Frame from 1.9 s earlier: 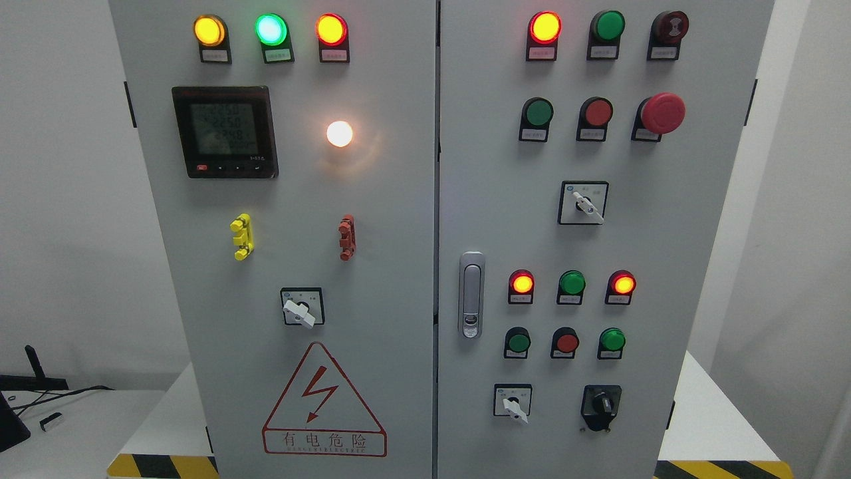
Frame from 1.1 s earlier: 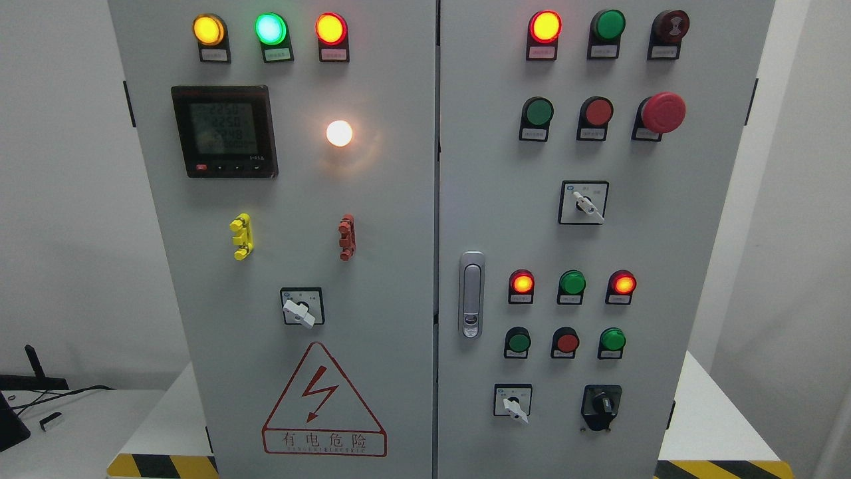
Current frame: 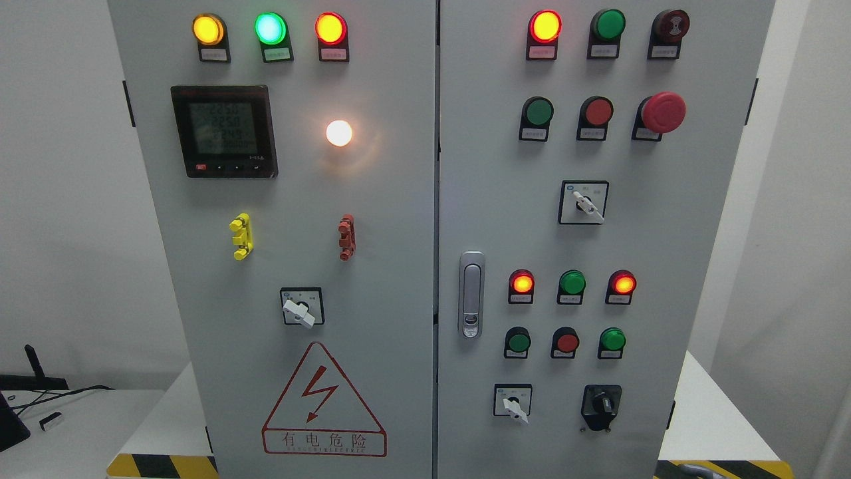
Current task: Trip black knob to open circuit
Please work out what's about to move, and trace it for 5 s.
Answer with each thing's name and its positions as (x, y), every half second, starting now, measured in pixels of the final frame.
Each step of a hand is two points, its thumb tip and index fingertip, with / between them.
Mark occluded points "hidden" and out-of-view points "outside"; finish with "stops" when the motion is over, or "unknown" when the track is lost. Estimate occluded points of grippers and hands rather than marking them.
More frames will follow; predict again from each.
right robot hand: (650, 478)/(678, 467) (628, 467)/(656, 451) (618, 470)/(644, 454) (612, 456)/(637, 442) (608, 447)/(632, 432) (609, 444)/(632, 432) (606, 438)/(629, 426) (603, 431)/(626, 420) (600, 427)/(622, 416) (594, 428)/(617, 416) (589, 428)/(610, 416)

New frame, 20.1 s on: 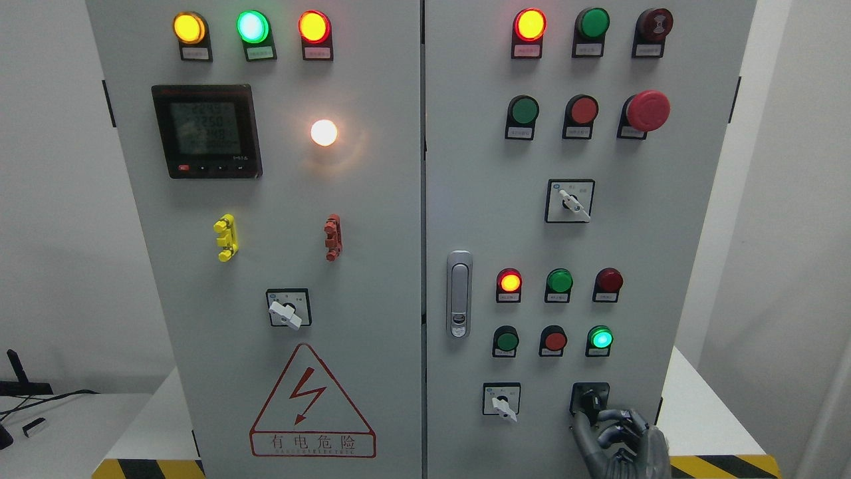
right robot hand: (580, 414)/(598, 415) (580, 414)/(598, 415) (581, 414)/(599, 412) (581, 416)/(600, 412) (578, 418)/(600, 412) (578, 419)/(600, 413) (578, 420)/(601, 413) (579, 420)/(602, 413) (584, 420)/(605, 412) (589, 419)/(608, 411) (593, 426)/(612, 418)

